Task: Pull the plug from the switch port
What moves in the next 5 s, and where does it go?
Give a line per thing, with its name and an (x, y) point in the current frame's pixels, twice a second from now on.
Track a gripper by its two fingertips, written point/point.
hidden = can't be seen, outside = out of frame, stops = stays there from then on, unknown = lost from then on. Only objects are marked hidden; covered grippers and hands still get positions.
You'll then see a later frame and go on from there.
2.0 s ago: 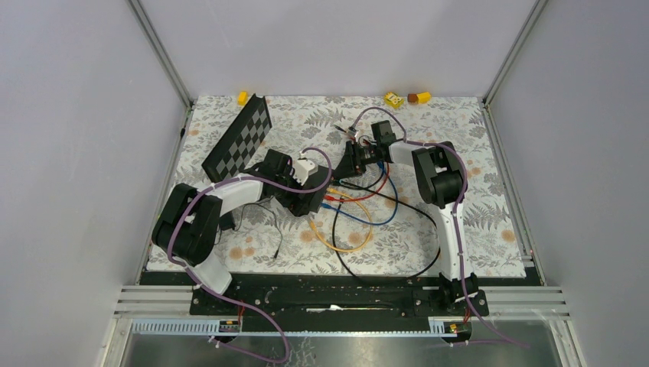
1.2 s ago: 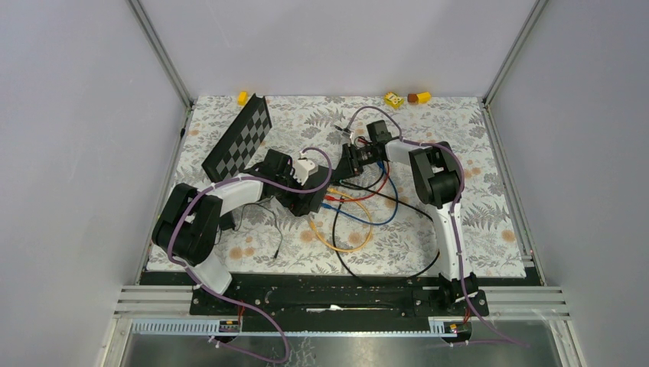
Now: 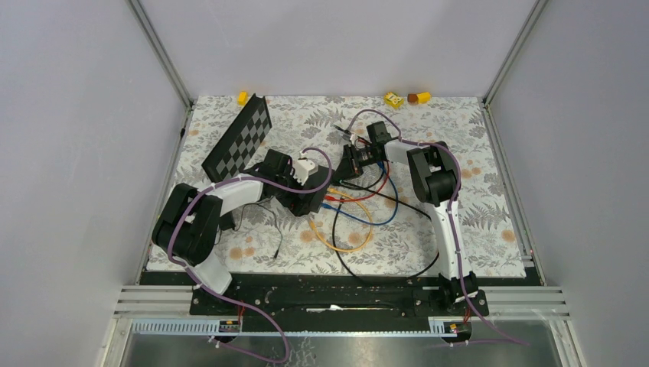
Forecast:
robot's left gripper: (294, 197)/(310, 212) (294, 196)/(310, 212) (292, 194)/(309, 212) (310, 170)/(328, 187) stops

